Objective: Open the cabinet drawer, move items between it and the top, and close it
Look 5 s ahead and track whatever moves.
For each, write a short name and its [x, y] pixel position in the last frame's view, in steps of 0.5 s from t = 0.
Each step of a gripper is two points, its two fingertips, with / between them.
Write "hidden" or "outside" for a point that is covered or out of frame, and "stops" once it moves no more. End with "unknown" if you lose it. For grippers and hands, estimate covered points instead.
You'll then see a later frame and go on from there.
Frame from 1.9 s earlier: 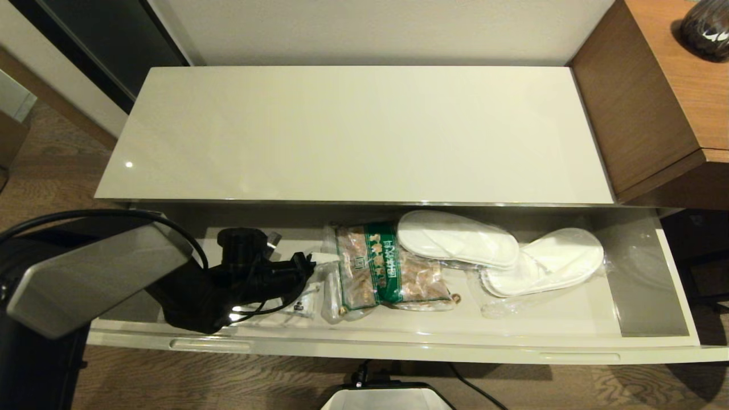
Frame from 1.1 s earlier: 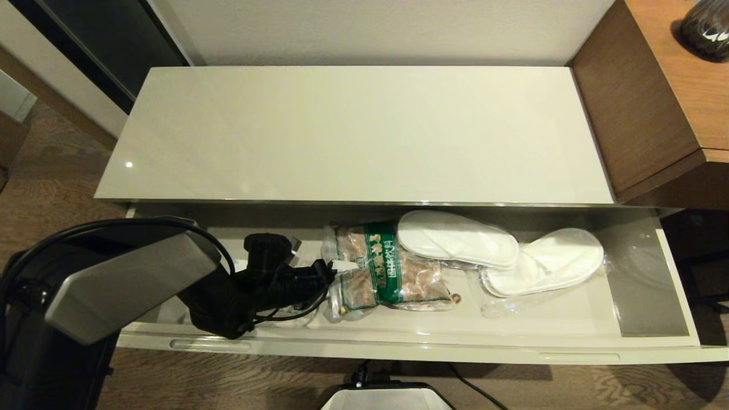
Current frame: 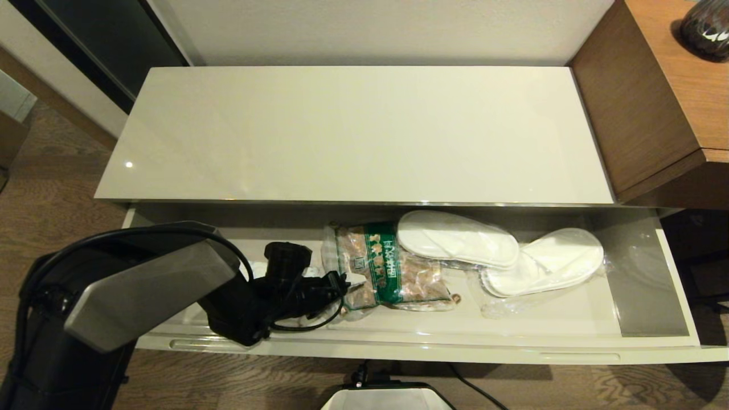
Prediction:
green and brown food bag: [390, 269] [390, 269] [390, 269] [389, 266] [380, 259] [366, 256] [354, 262] [340, 244] [337, 174] [310, 122] [312, 108]
robot's left gripper: [336, 302]/[367, 281] [336, 303]/[368, 282] [342, 301]/[363, 287] [351, 290]/[353, 289] [348, 270]/[350, 268] [343, 251]/[345, 249] [342, 242]/[344, 241] [332, 213]/[335, 211] [318, 118]/[321, 115] [296, 27]/[299, 23] outside

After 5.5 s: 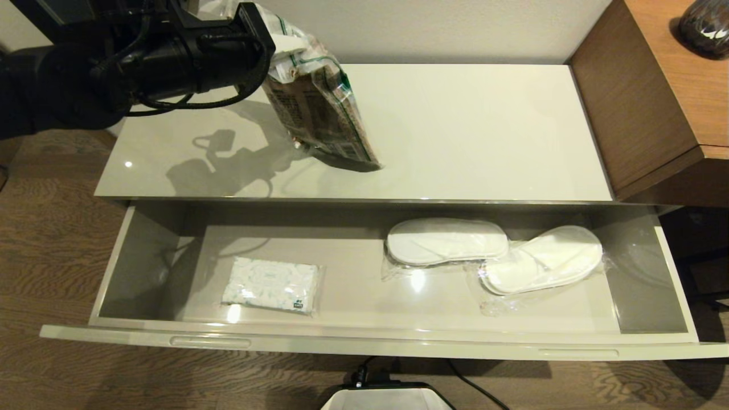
green and brown food bag: [316, 97] [323, 91] [331, 84] [339, 83] [343, 95] stops
robot's left gripper: [303, 45]/[305, 43] [312, 69]/[326, 52] [319, 62]/[347, 28] [304, 44]/outside [261, 137]/[297, 89] [174, 271]/[200, 252] outside outside outside outside outside

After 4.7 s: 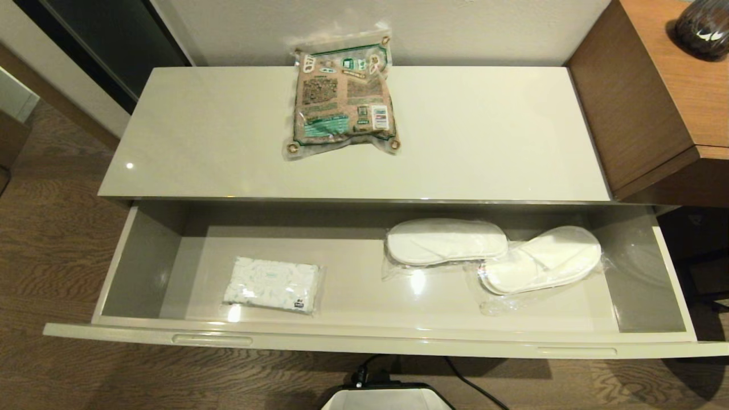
glossy cream cabinet drawer: [388, 280] [388, 280] [388, 280] [388, 280] [388, 280] [388, 280] [388, 280] [388, 280] [390, 260] [391, 239] [392, 220]
robot's right gripper: outside outside outside outside outside outside outside [676, 344]/[678, 344] [618, 386]/[619, 387] [620, 302]/[622, 303] [637, 258]/[639, 259]

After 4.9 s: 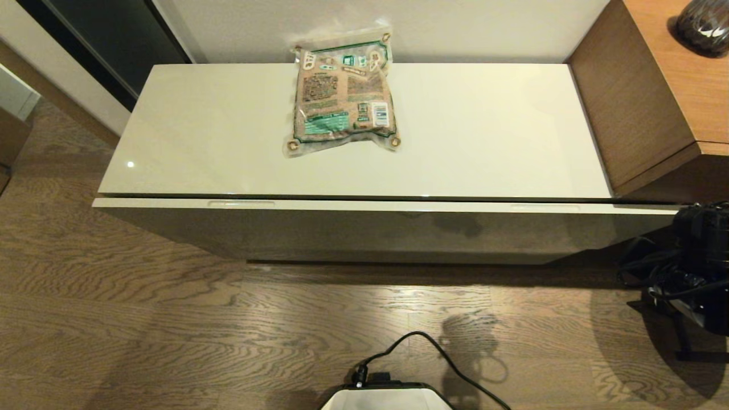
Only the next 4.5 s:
robot's right gripper: [637, 258]/[638, 259] [656, 252]/[658, 253] outside outside outside outside outside outside outside outside

